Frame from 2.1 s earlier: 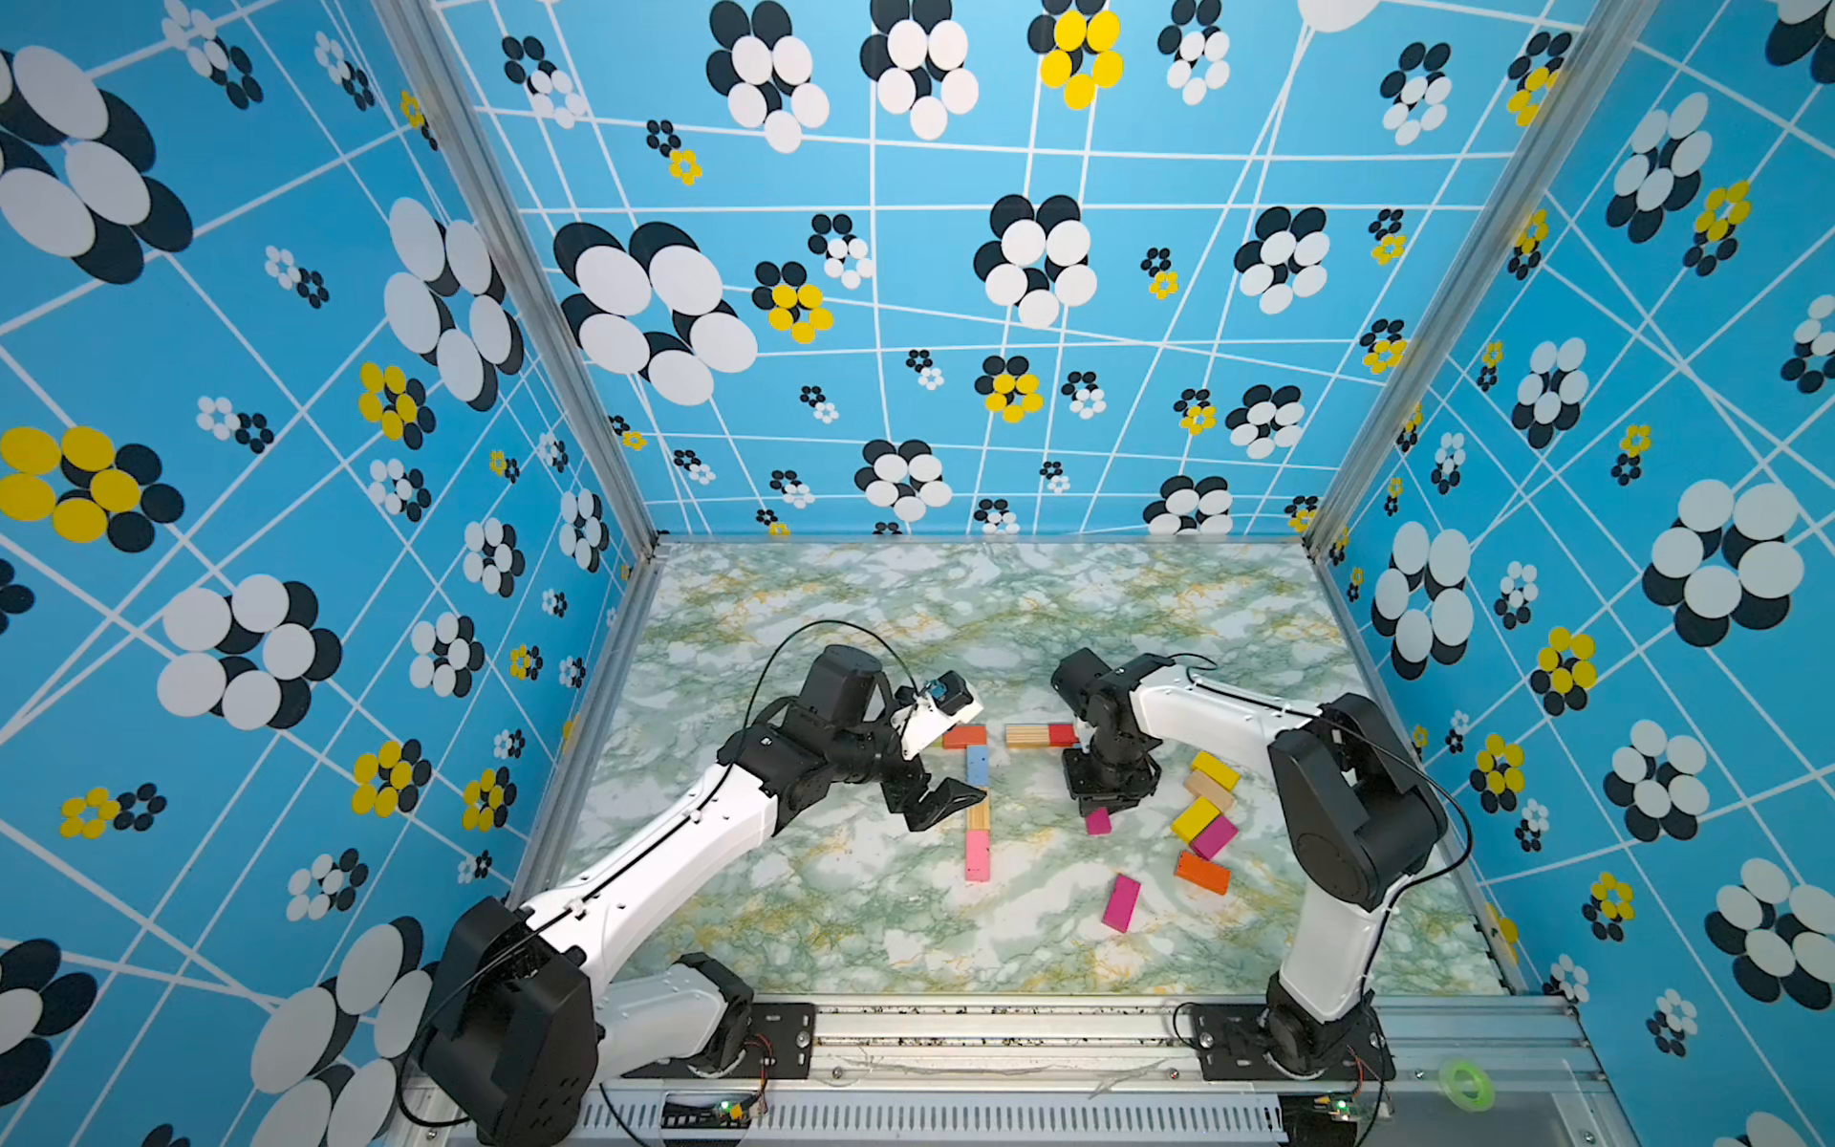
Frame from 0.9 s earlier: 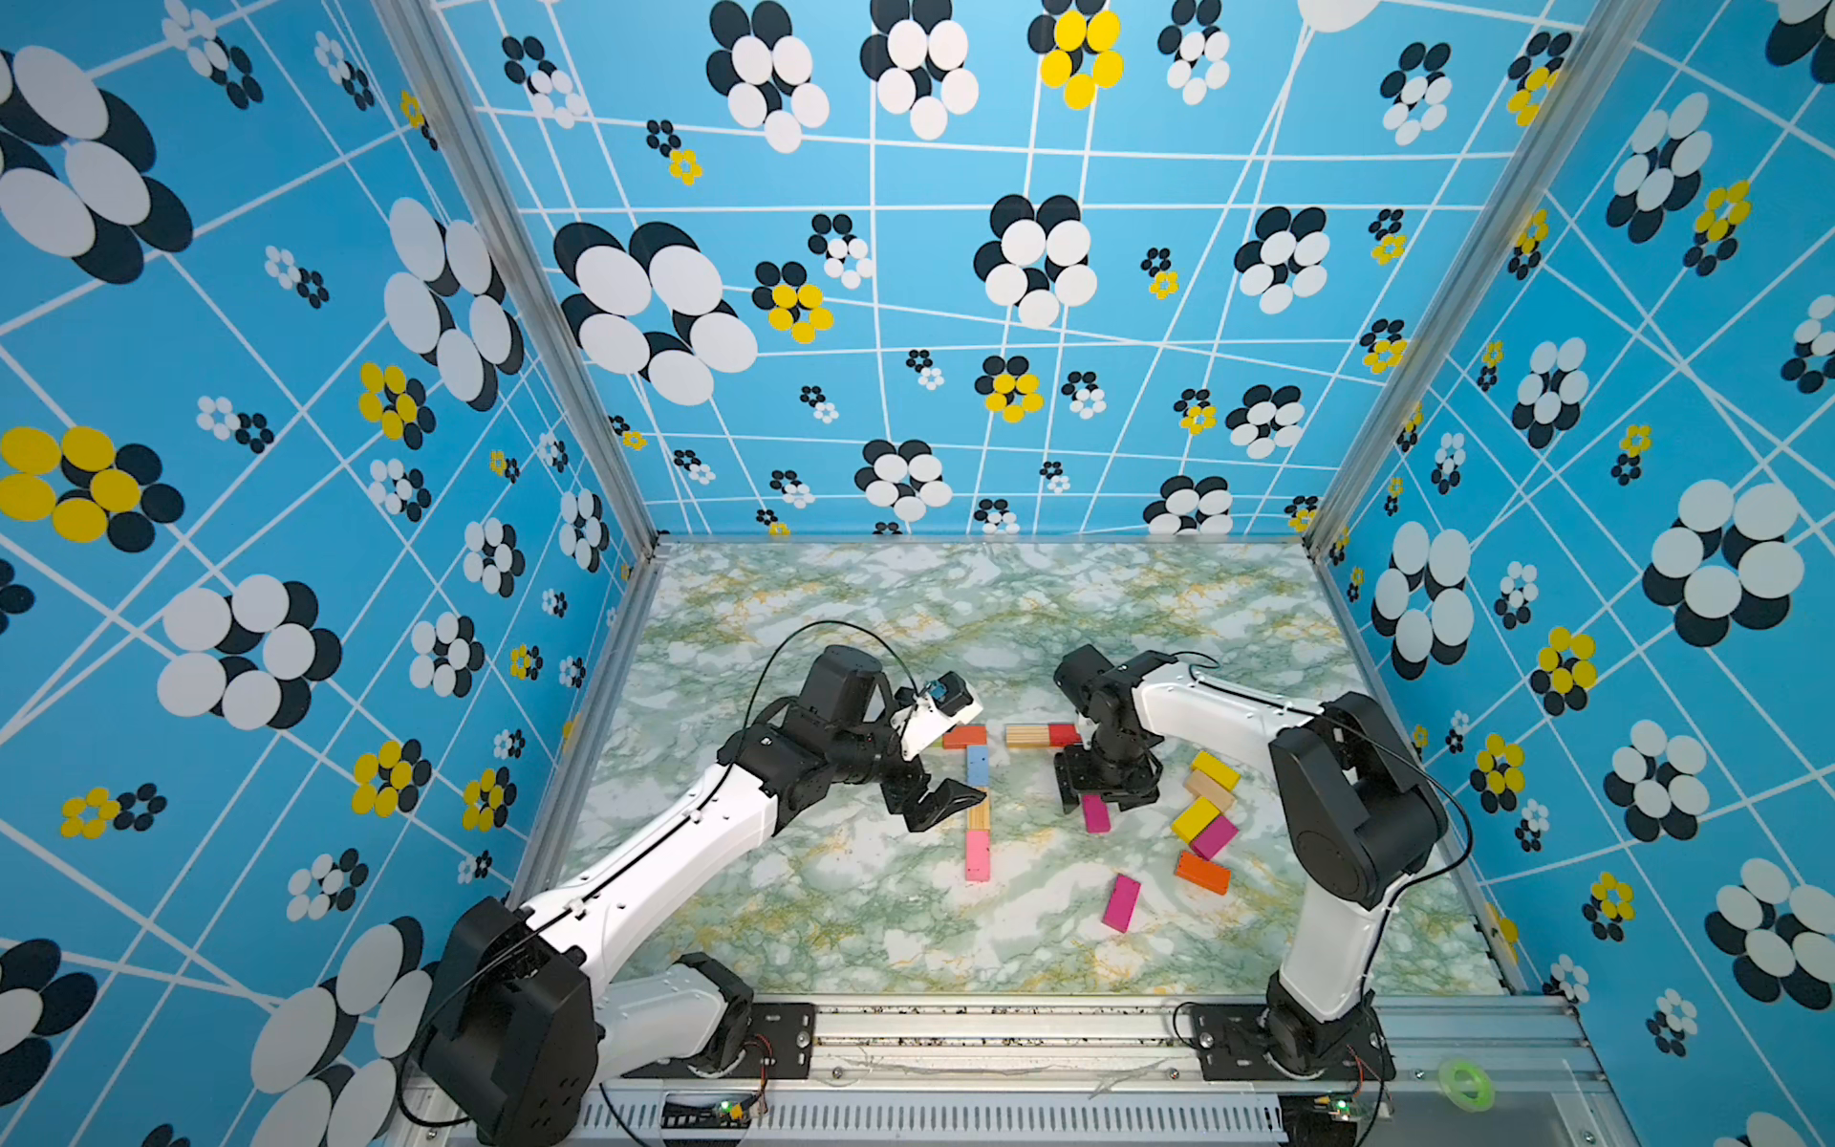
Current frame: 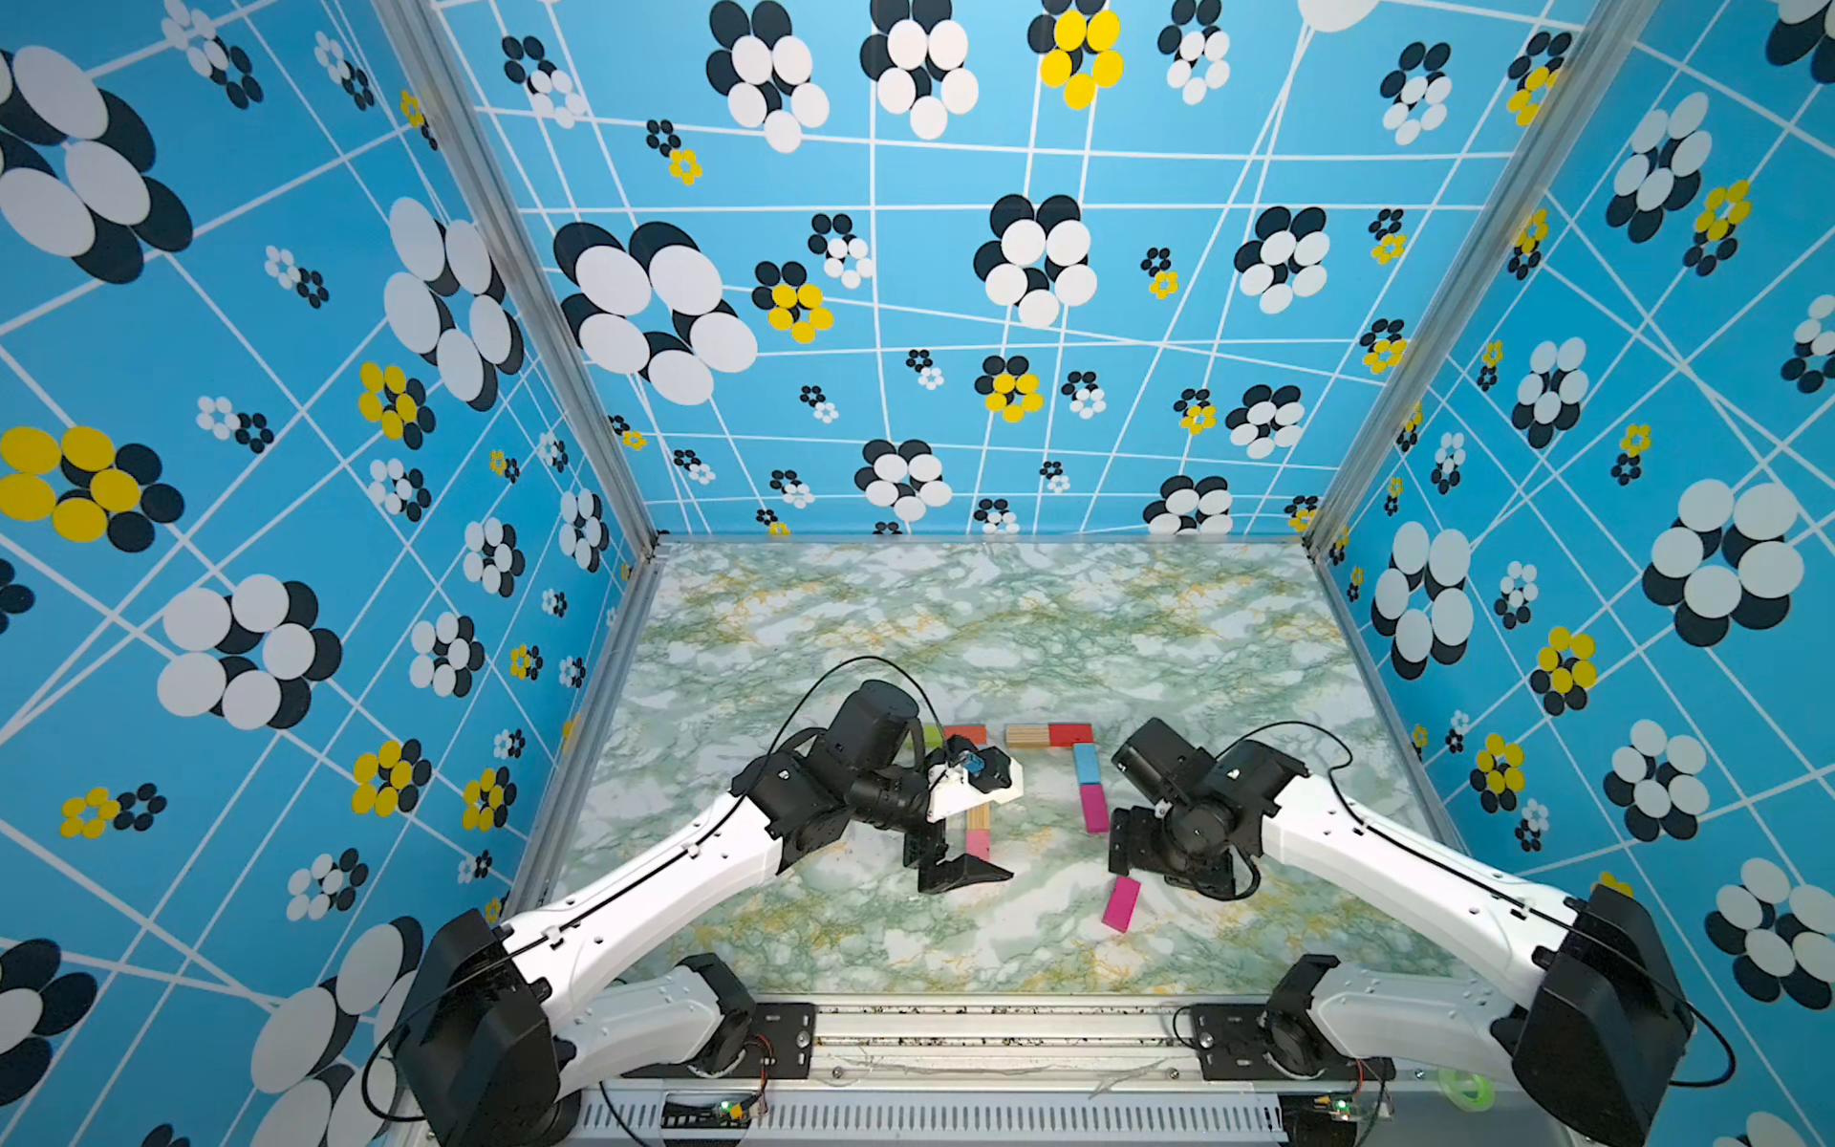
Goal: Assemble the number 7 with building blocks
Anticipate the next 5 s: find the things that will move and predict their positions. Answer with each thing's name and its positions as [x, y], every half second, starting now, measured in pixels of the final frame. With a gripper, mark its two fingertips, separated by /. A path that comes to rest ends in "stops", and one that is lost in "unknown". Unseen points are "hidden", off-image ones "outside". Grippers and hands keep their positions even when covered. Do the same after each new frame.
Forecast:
magenta block: [1121, 903] [1121, 903] [1121, 903] [1121, 903] [1121, 903] [1098, 863] stops
robot's right gripper: [1115, 863]/[1184, 879] [1098, 892]/[1162, 913] [1095, 895]/[1150, 913] [1101, 899]/[1141, 913] [1109, 903]/[1131, 910] [1087, 866]/[1108, 865] stops

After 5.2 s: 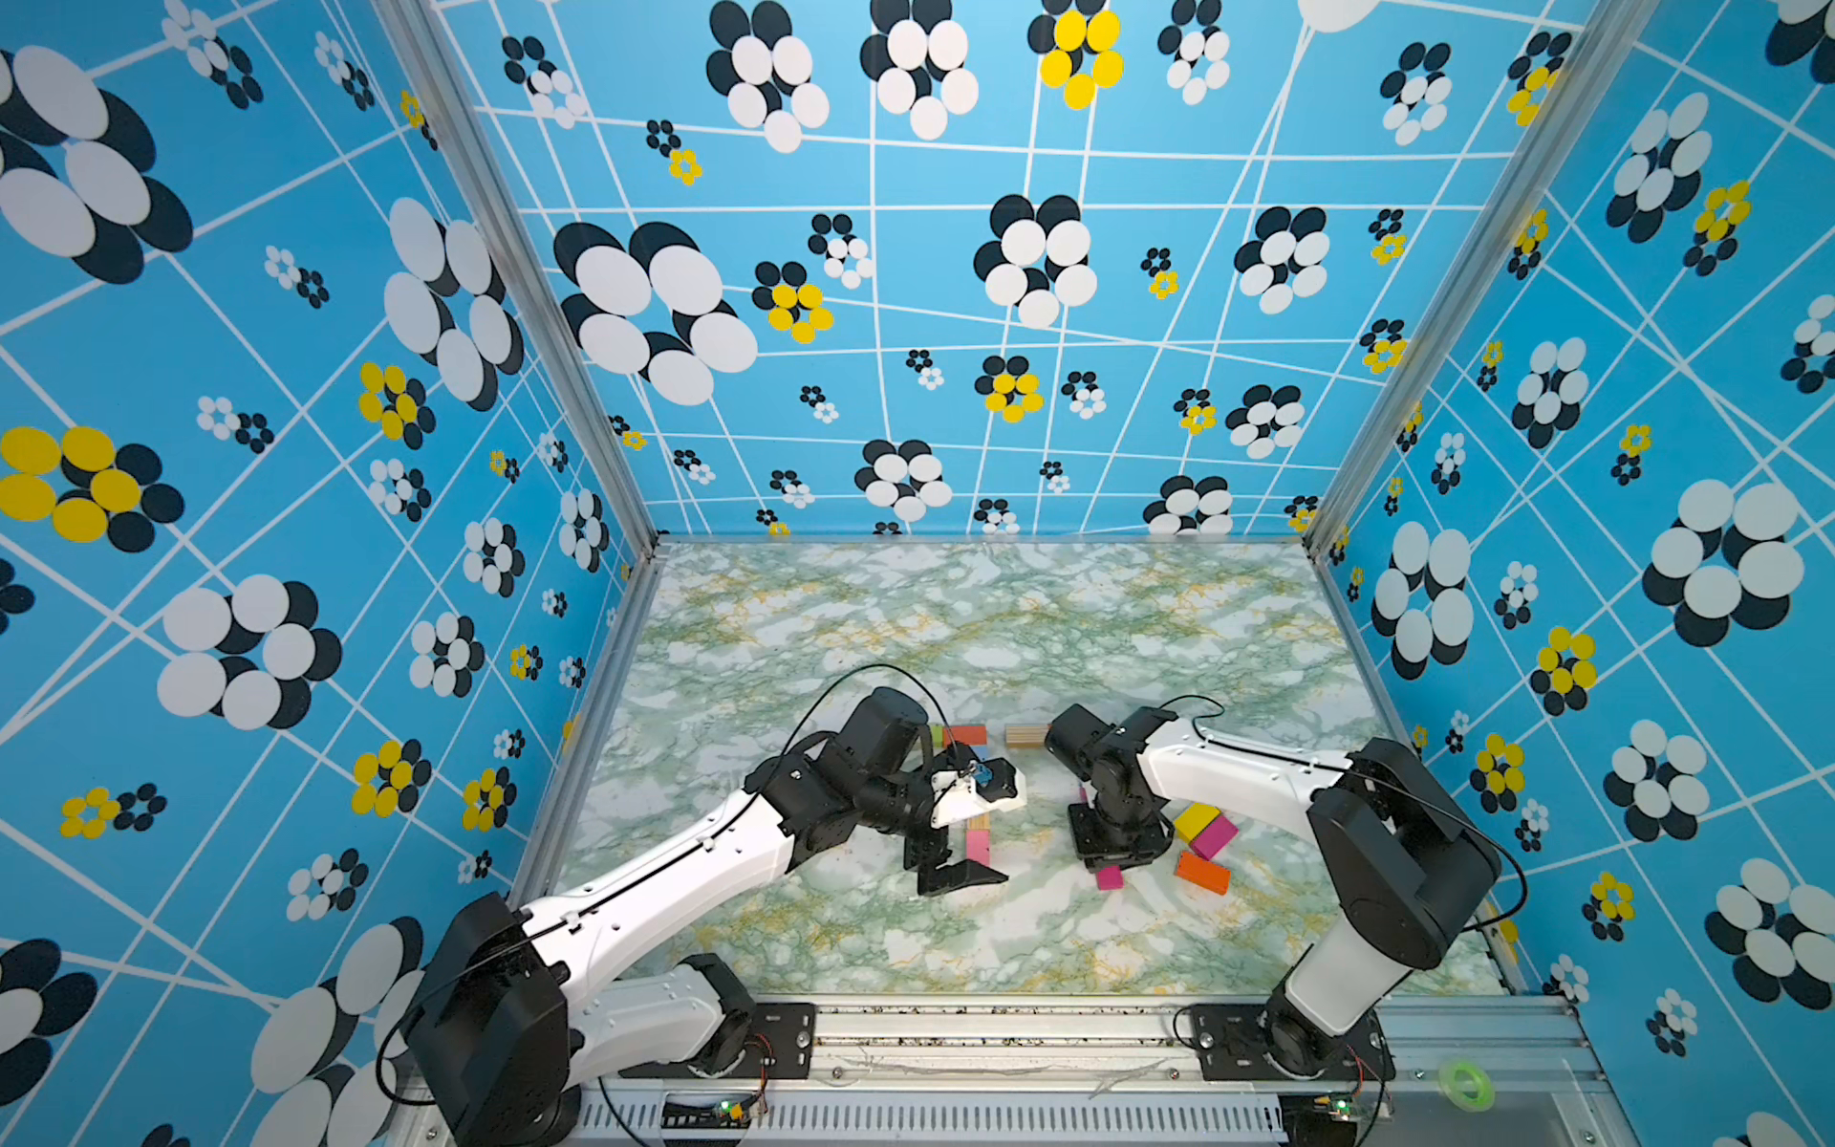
robot's right gripper: [1092, 868]/[1118, 865] [1075, 863]/[1128, 861] [1080, 861]/[1140, 899] [1061, 858]/[1109, 909] [1064, 850]/[1110, 902] [1068, 846]/[1112, 899] [1065, 834]/[1107, 888] [1063, 830]/[1103, 884] [1065, 835]/[1108, 888] [1093, 816]/[1148, 866] [1064, 795]/[1125, 825]

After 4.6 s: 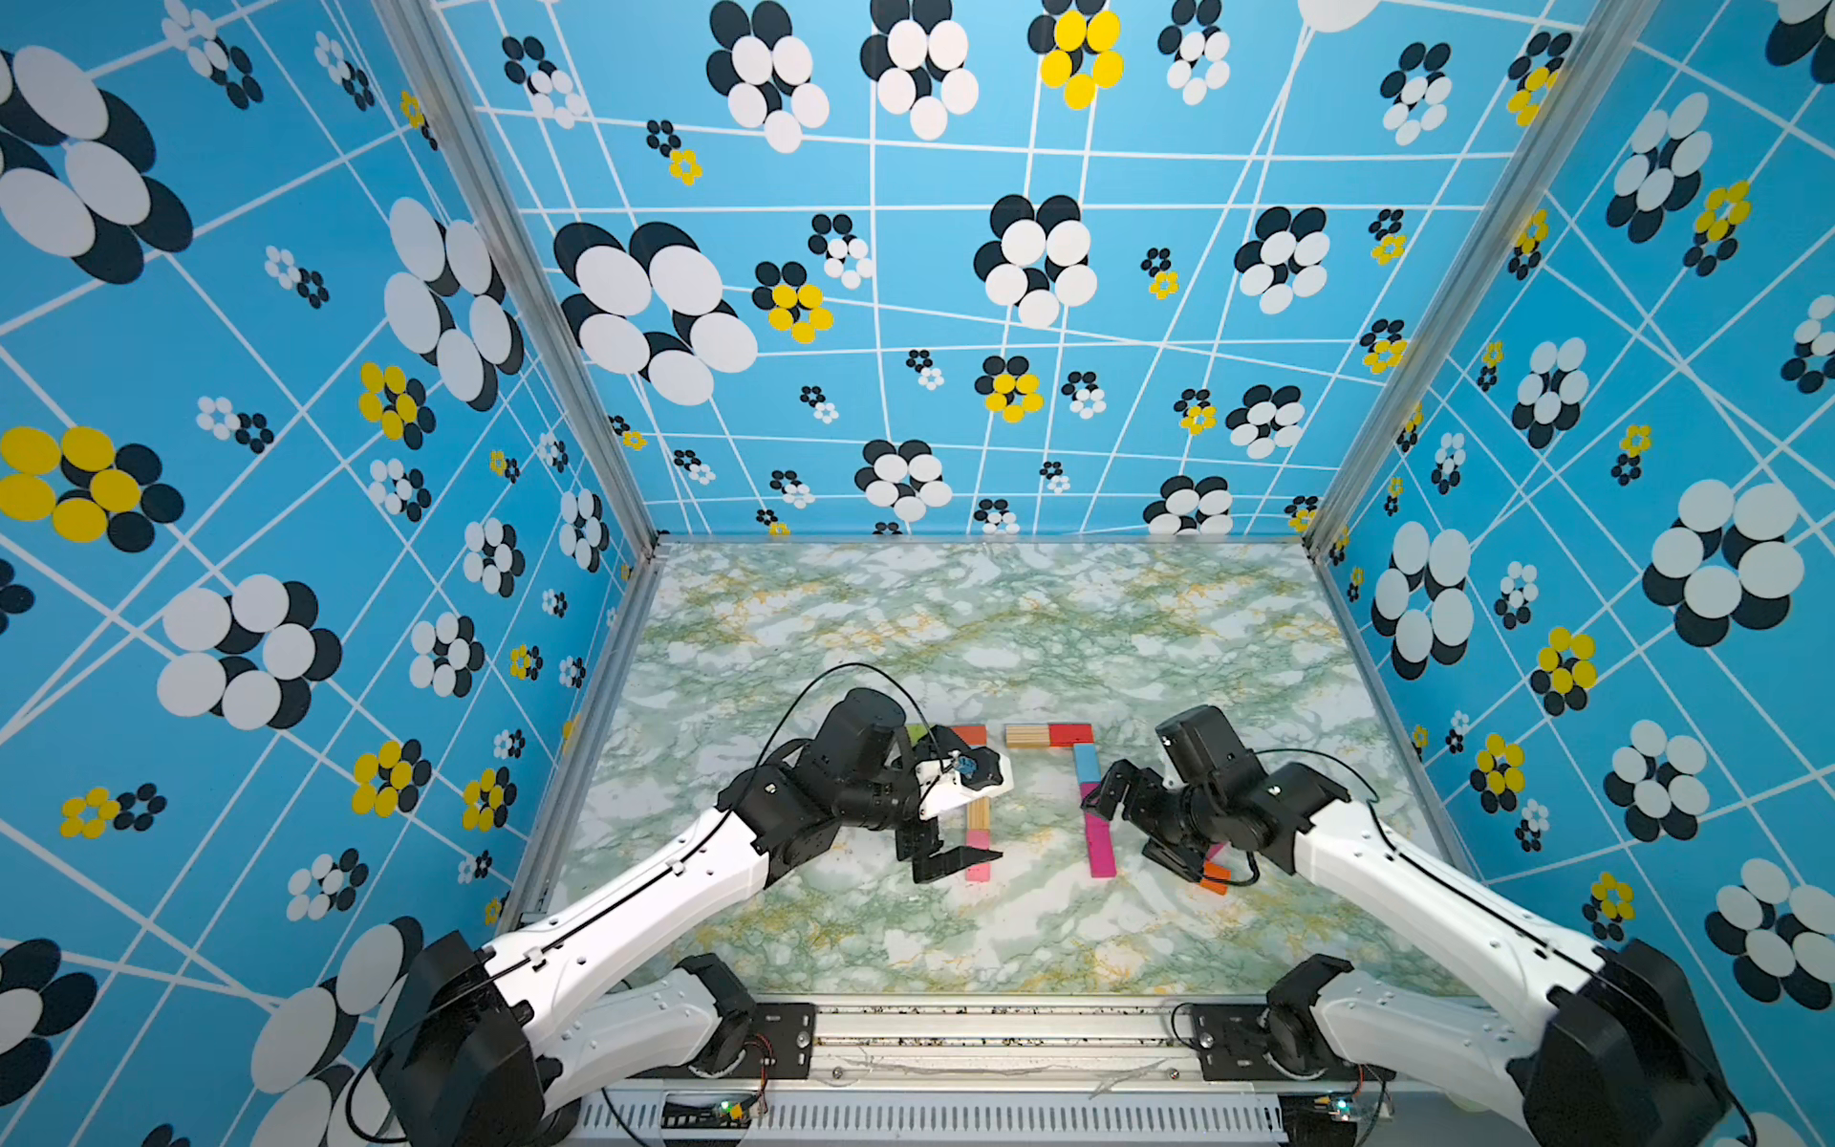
robot's left gripper: [985, 765]/[998, 853] [984, 760]/[997, 848] [984, 759]/[997, 848] [982, 758]/[996, 846] [982, 758]/[996, 846] [981, 757]/[995, 845] [920, 690]/[968, 742] [895, 676]/[947, 701] [911, 696]/[964, 739] stops
robot's right gripper: [1085, 805]/[1143, 850] [1066, 796]/[1126, 825] [1064, 794]/[1120, 821] [1056, 790]/[1109, 817] [1054, 789]/[1107, 816] [1071, 785]/[1128, 811] [1160, 719]/[1226, 751] [1197, 762]/[1262, 798] [1188, 762]/[1248, 800] [1188, 755]/[1242, 789] [1198, 760]/[1240, 785]

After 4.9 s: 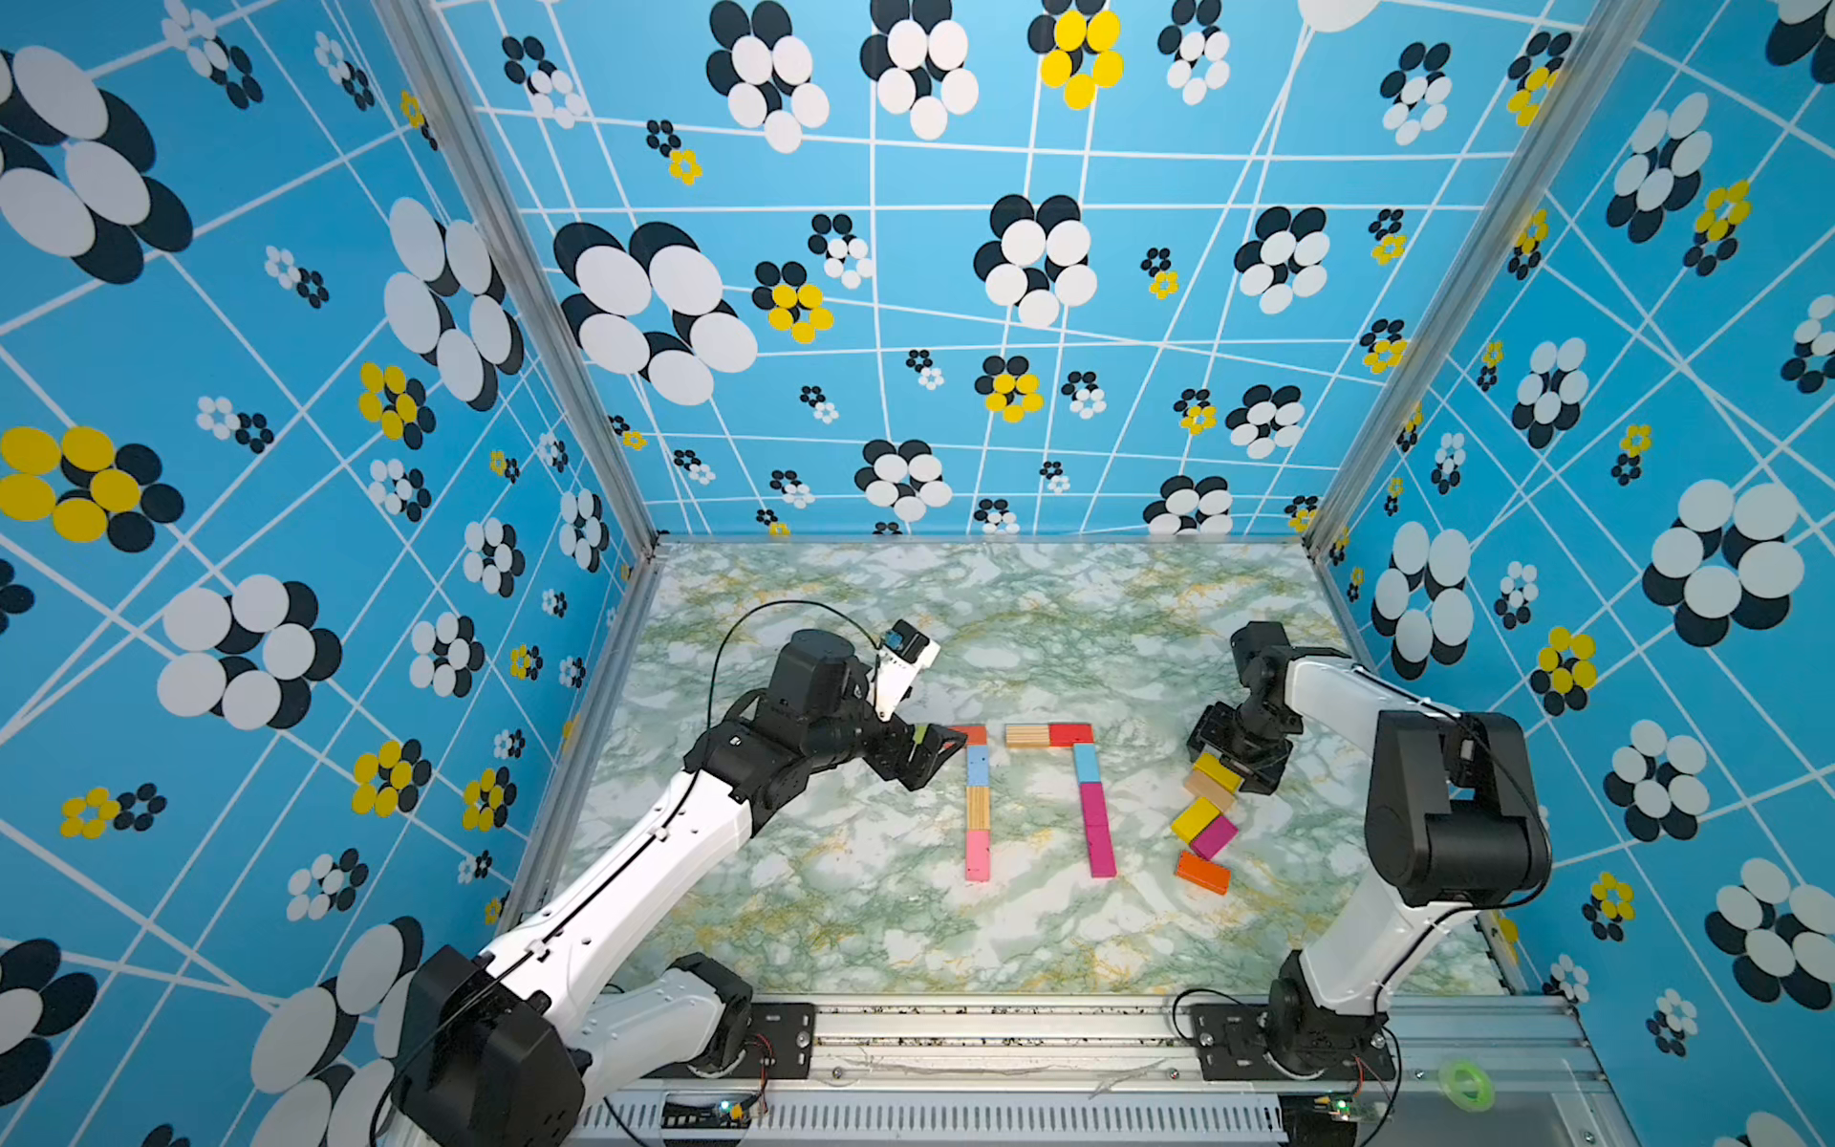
yellow block: [1219, 771] [1205, 748] [1139, 717] stops
robot's right gripper: [1195, 759]/[1241, 787] [1195, 725]/[1234, 743] [1114, 721]/[1152, 719] [1119, 731]/[1157, 727] [1121, 733]/[1159, 729] [1119, 735]/[1161, 733] [1117, 736]/[1176, 736] [1166, 707]/[1239, 728] [1197, 775]/[1257, 818] [1179, 783]/[1237, 823] [1182, 777]/[1233, 810]

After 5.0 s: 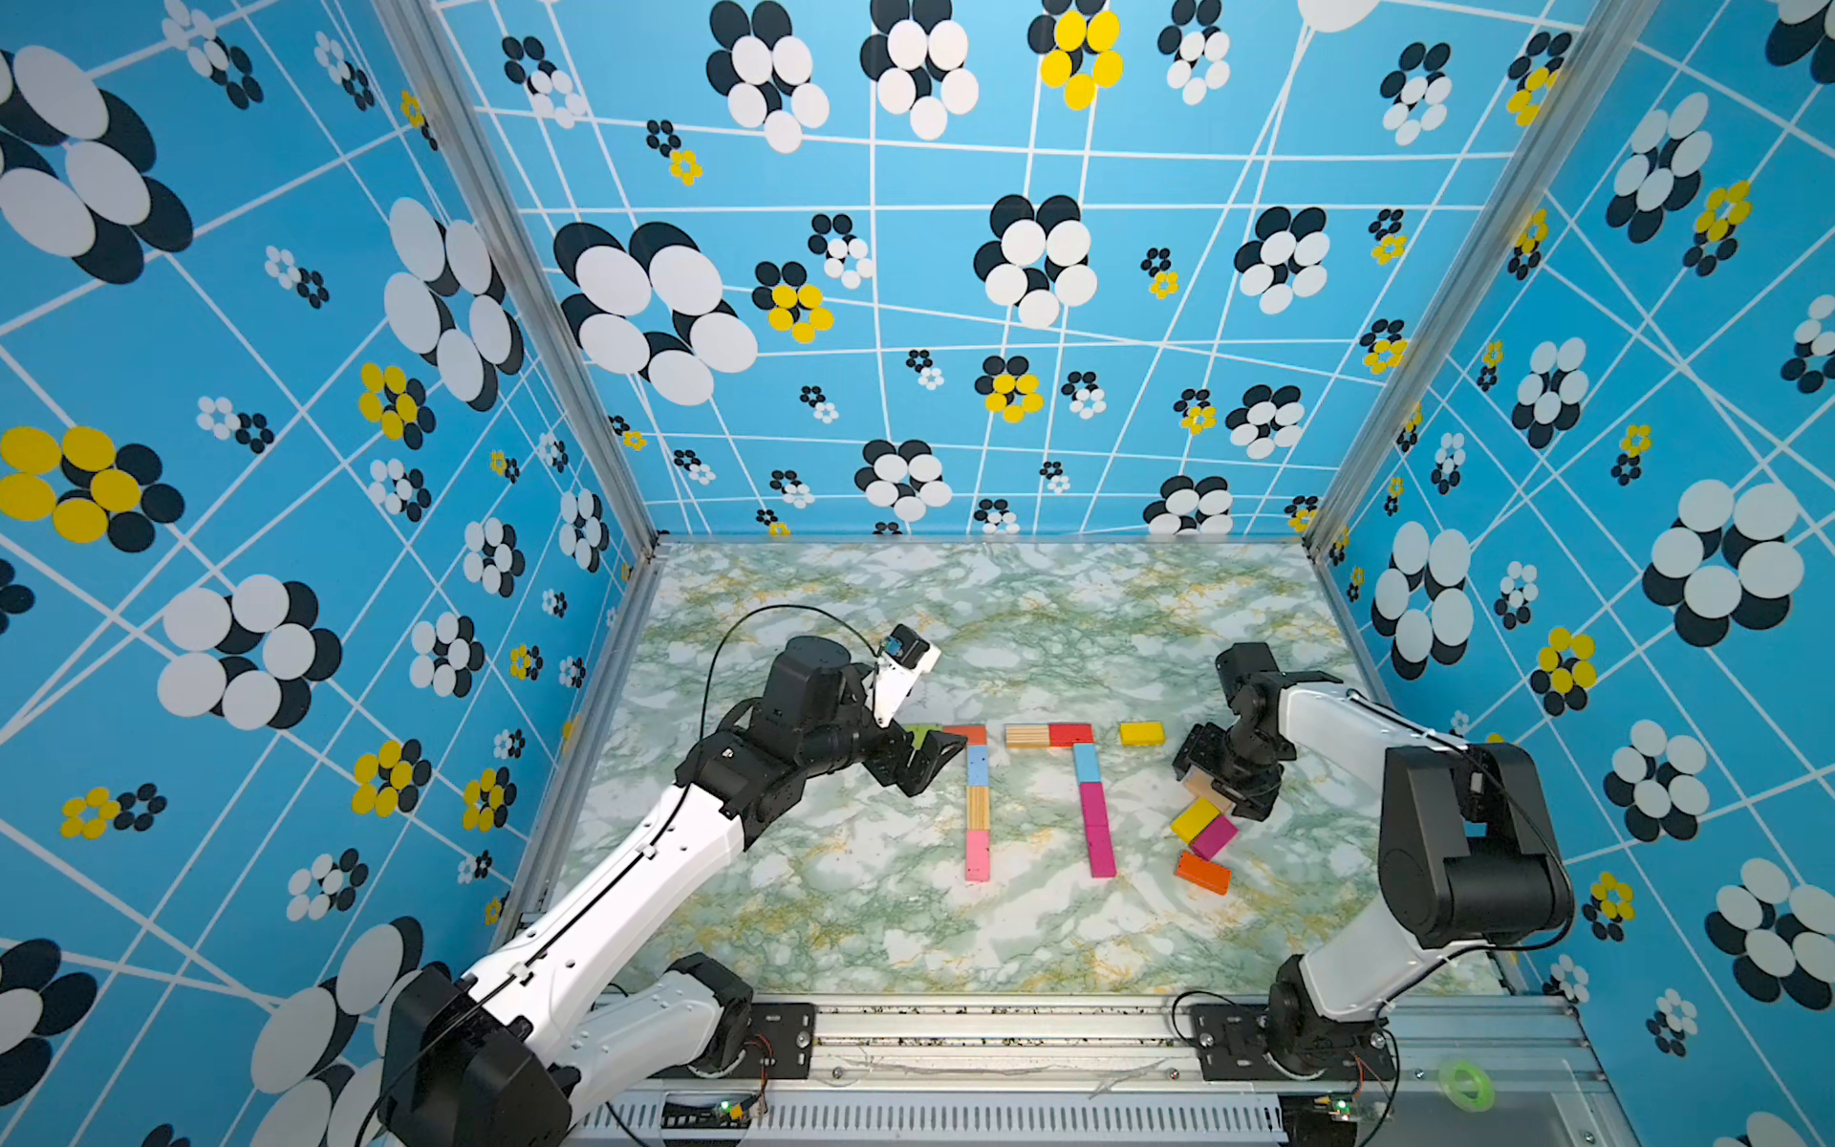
natural wood block: [1207, 791] [1207, 780] [1210, 757] [1206, 745] [1202, 734] [1195, 731] stops
robot's right gripper: [1182, 777]/[1233, 810] [1188, 767]/[1229, 784] [1190, 744]/[1232, 753] [1184, 726]/[1225, 731] [1172, 718]/[1230, 731] [1163, 701]/[1215, 722] [1158, 698]/[1207, 721] [1165, 706]/[1215, 733] stops

